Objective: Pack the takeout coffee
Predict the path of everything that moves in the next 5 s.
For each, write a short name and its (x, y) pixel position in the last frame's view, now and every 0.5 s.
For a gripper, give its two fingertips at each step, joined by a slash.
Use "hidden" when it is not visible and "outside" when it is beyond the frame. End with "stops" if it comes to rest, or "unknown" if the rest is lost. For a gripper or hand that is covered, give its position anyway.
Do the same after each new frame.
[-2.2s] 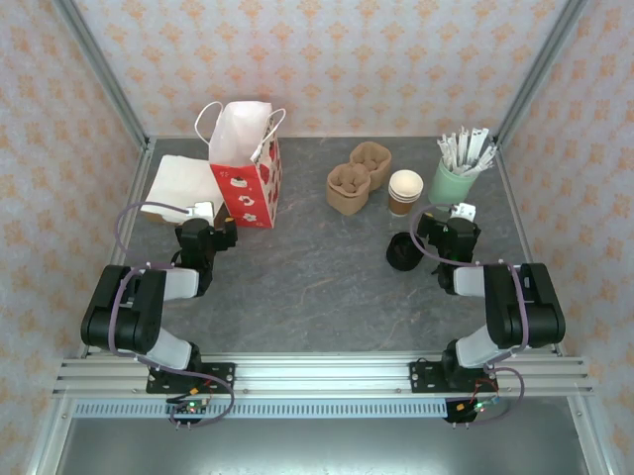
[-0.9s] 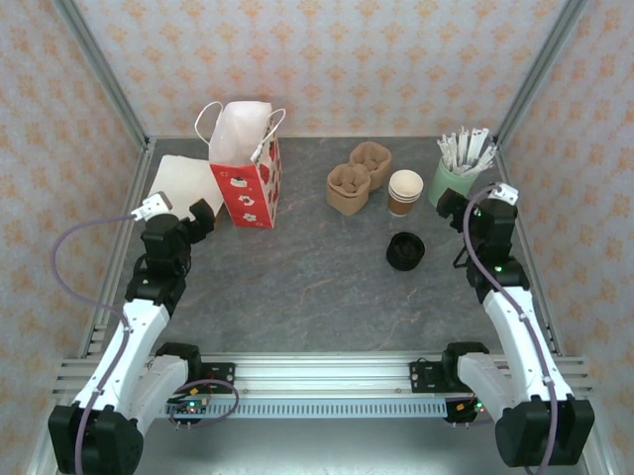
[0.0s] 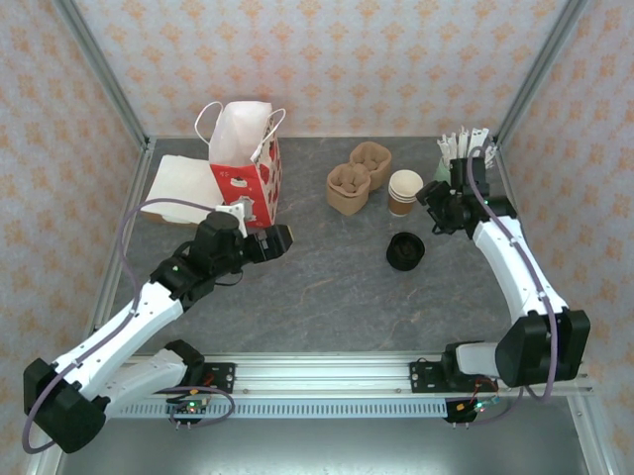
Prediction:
robot's right gripper: (424, 198)/(437, 215) (416, 186)/(426, 200) (413, 189)/(420, 198) (413, 190)/(417, 194) (415, 191)/(417, 194) (419, 182)/(422, 186) (416, 190)/(420, 195) (416, 194)/(419, 197) (416, 192)/(420, 196) (416, 194)/(418, 196) (419, 190)/(420, 191)

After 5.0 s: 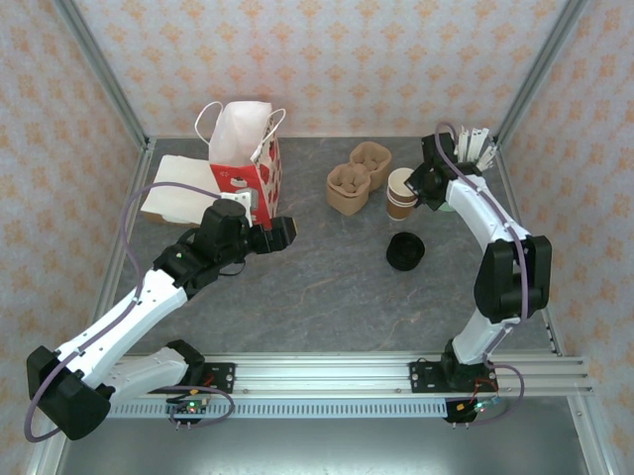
brown paper cup: (403, 186) (406, 171) (380, 216) (359, 257) (356, 263) stops
robot's left gripper: (258, 229)/(291, 224) (255, 226)/(288, 220) (262, 225)/(293, 215) (273, 229)/(300, 217) (278, 233)/(306, 221) (280, 228)/(310, 217) (283, 229)/(314, 220) stops
robot's right gripper: (419, 190)/(420, 191) (424, 177)/(425, 178) (401, 218)/(402, 219) (374, 255)/(376, 256) (370, 257)/(378, 259) (381, 228)/(407, 235) (411, 224)/(444, 233) (421, 248)/(437, 253) (418, 250)/(430, 254) (419, 249)/(427, 252) (420, 250)/(425, 252)

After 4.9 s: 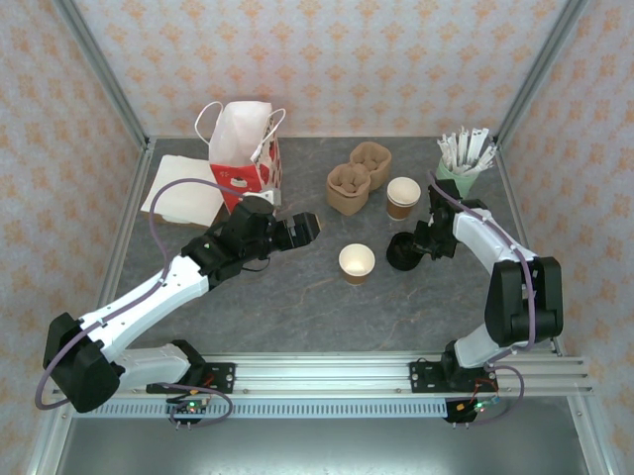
black plastic lid: (405, 249) (406, 245) (407, 223) (395, 215) (381, 213) (380, 214) (371, 223) (346, 226) (342, 224) (353, 220) (354, 219)
robot's left gripper: (284, 231)/(315, 223) (283, 231)/(315, 223) (291, 226)/(321, 219) (342, 211)/(365, 204) (366, 208)/(383, 202) (371, 210)/(379, 207) (363, 218)/(369, 217) (335, 216)/(342, 220) (338, 221)/(345, 226) stops
robot's right gripper: (420, 250)/(426, 252) (421, 248)/(425, 250) (423, 229)/(426, 230) (404, 211)/(407, 211) (392, 211)/(395, 211) (390, 212)/(392, 212) (386, 211)/(396, 211) (391, 182)/(400, 201) (366, 192)/(369, 216) (360, 201)/(362, 217) (357, 208)/(358, 217)

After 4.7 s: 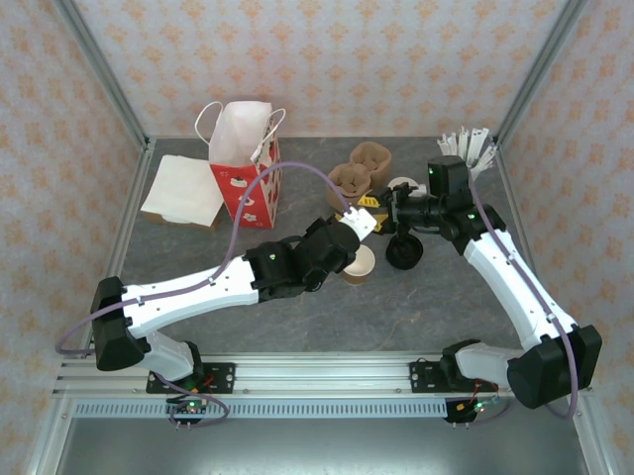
black plastic lid: (354, 220) (355, 219) (365, 195) (370, 171) (361, 149) (354, 146) (350, 148) (346, 150) (346, 166) (349, 196) (351, 219)
robot's left gripper: (342, 221)/(348, 227) (342, 220)/(350, 227) (312, 203)/(346, 226) (293, 188)/(314, 182) (324, 169)/(328, 159) (326, 152)/(323, 141) (335, 147)/(333, 137) (337, 145)/(336, 140) (329, 149)/(330, 147) (340, 189)/(344, 189) (345, 211)/(350, 211)
robot's right gripper: (359, 204)/(361, 218) (357, 208)/(358, 214) (375, 193)/(376, 197) (385, 160)/(385, 162) (378, 142)/(377, 143) (371, 139)/(370, 141) (366, 142)/(364, 144) (364, 143)/(362, 145) (362, 149)/(362, 158) (382, 194)/(405, 190) (380, 253)/(402, 214)

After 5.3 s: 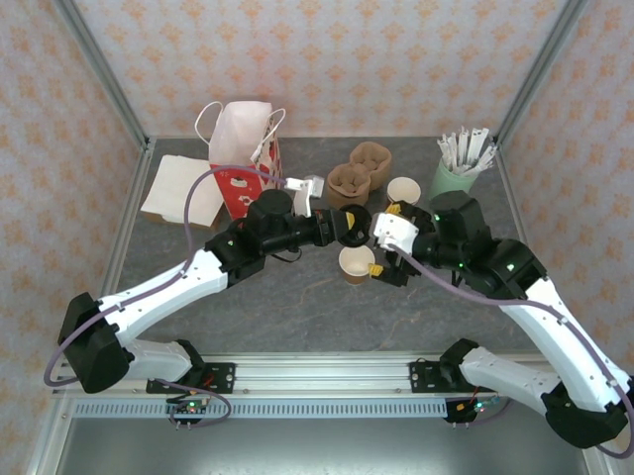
black plastic lid: (352, 226) (353, 228) (353, 229) (353, 229) (354, 230) (356, 236) (357, 247) (357, 257) stops
robot's left gripper: (347, 217)/(352, 218) (347, 220)/(352, 220) (349, 222)/(354, 222) (349, 223)/(354, 223) (350, 225)/(355, 225) (341, 224)/(360, 224) (288, 232)/(314, 224) (291, 251)/(317, 239) (292, 255)/(317, 242) (284, 264)/(311, 249) (284, 266)/(312, 251)
robot's right gripper: (372, 262)/(386, 218) (365, 254)/(375, 211) (359, 249)/(367, 210) (357, 250)/(363, 214) (355, 248)/(361, 216) (358, 253)/(363, 222) (362, 269)/(367, 242) (357, 269)/(363, 244) stops

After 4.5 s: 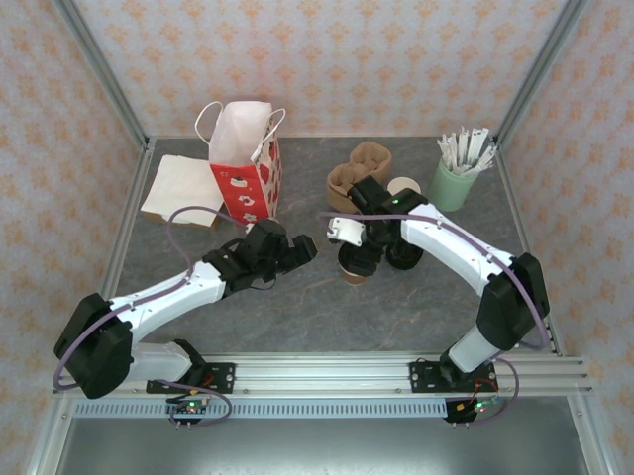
robot's left gripper: (284, 264)/(311, 249) (284, 266)/(312, 251) (285, 266)/(312, 251) (285, 266)/(312, 251) (285, 266)/(312, 251) (285, 266)/(312, 251) (285, 266)/(312, 251) (291, 264)/(317, 250) (314, 261)/(337, 247) (327, 260)/(348, 249) (327, 263)/(347, 253)
robot's right gripper: (356, 268)/(361, 243) (356, 268)/(361, 244) (355, 269)/(360, 245) (358, 271)/(363, 246) (356, 269)/(361, 244) (355, 271)/(360, 245) (355, 272)/(361, 243) (359, 264)/(369, 232) (371, 237)/(402, 226) (375, 252)/(390, 259) (373, 254)/(384, 261)

